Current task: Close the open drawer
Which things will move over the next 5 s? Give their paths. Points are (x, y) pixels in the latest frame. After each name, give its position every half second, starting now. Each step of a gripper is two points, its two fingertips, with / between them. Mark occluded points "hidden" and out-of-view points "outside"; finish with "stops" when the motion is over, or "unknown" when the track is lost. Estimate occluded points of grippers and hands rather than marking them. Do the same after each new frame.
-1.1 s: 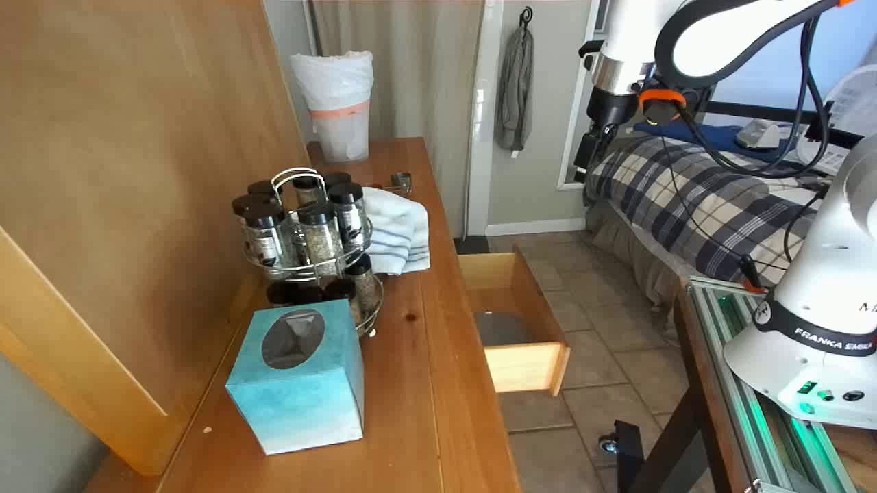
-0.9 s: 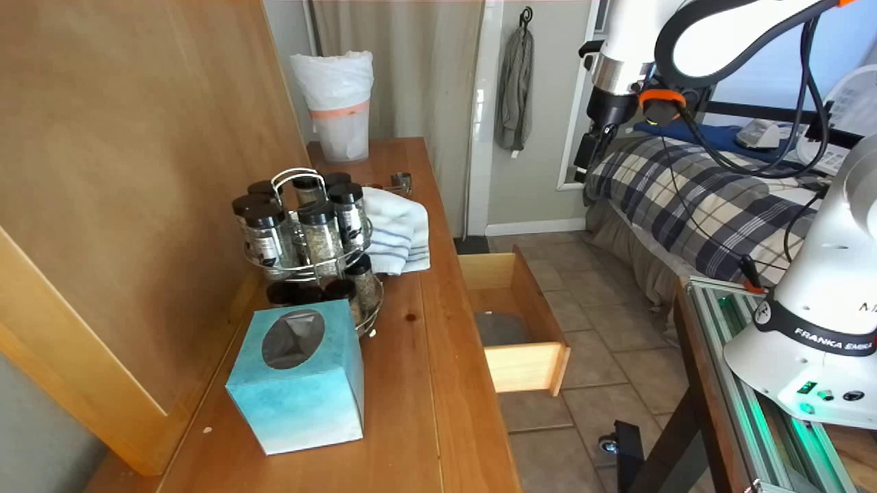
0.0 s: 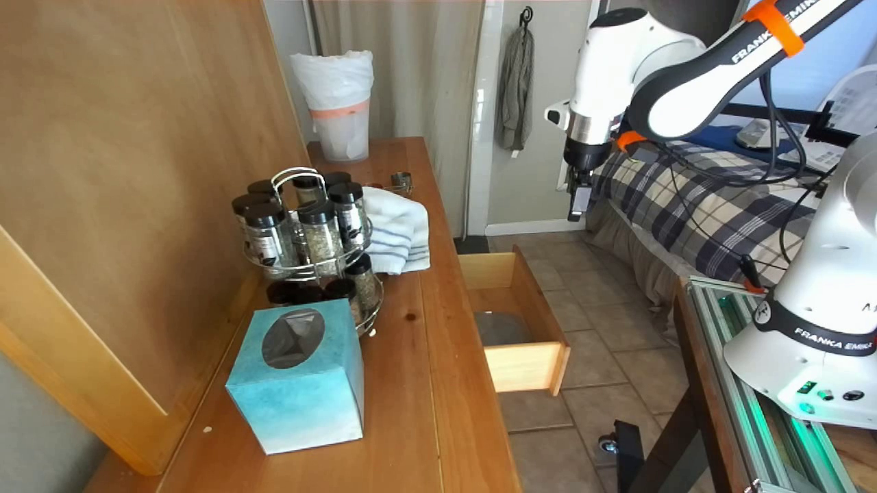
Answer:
wooden drawer: (504, 319) (504, 319) (504, 319) (504, 319) (504, 319) (503, 319) (483, 320) (463, 322) hidden hidden hidden
gripper: (572, 193)/(573, 219) (549, 231)/(560, 257) (541, 249)/(554, 274) (543, 255)/(556, 279) (550, 277)/(563, 300) (535, 281)/(546, 302) (526, 282)/(538, 302) (497, 292)/(511, 314) (475, 299)/(481, 319) (466, 299)/(468, 316) (461, 301)/(465, 319)

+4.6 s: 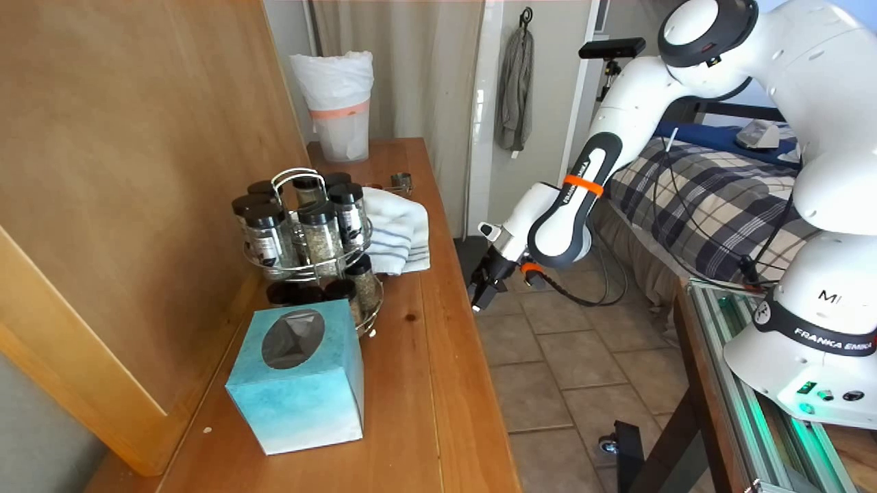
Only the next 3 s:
gripper: (466, 298)/(468, 316) (457, 302)/(462, 321) (438, 305)/(443, 325) (439, 306)/(443, 325) (471, 300)/(471, 318) (498, 301)/(502, 321) (518, 290)/(526, 313)

